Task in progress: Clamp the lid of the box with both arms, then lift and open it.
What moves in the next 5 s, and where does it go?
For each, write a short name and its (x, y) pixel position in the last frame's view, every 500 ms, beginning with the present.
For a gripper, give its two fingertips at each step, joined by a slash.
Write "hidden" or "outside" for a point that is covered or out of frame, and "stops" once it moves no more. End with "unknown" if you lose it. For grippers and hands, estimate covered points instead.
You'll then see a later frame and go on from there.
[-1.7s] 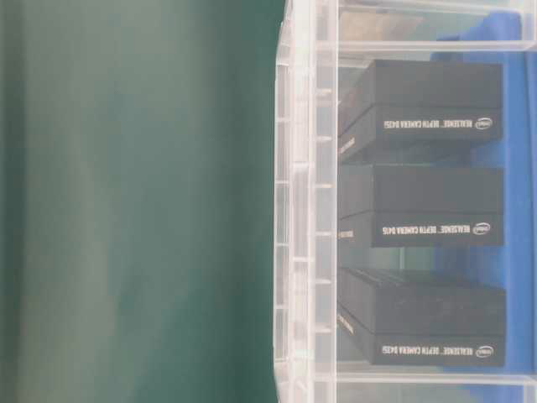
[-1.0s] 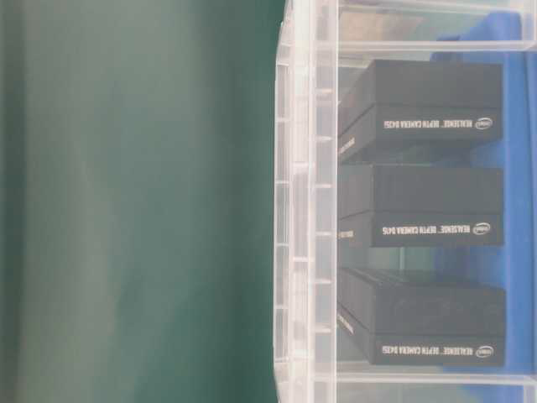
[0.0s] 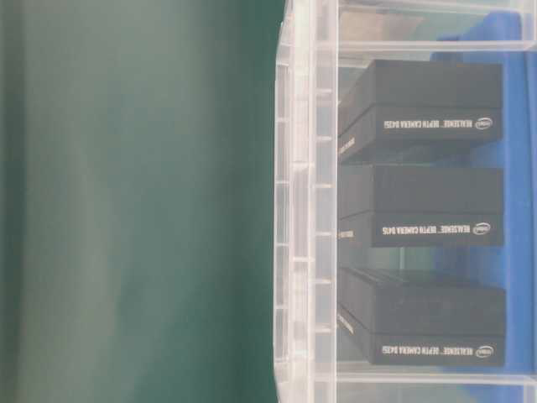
clear plastic box lid: (294, 211) (294, 211) (294, 211) (294, 211) (294, 209) (294, 207) (294, 207) (272, 206) (249, 206) (231, 205) (224, 204)
right gripper: outside outside outside outside outside (324, 3)/(324, 0) (324, 4)/(324, 0) (310, 3)/(309, 0) (296, 2)/(295, 0) (283, 1)/(282, 0) outside

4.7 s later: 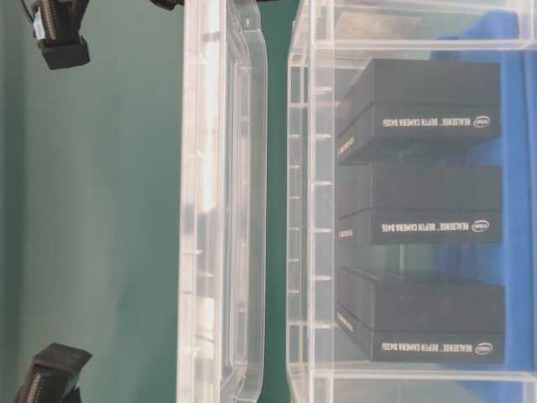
clear plastic box lid: (227, 205) (221, 203) (238, 204) (264, 206) (301, 209) (331, 210) (385, 209) (426, 208) (454, 208) (472, 208) (472, 209)

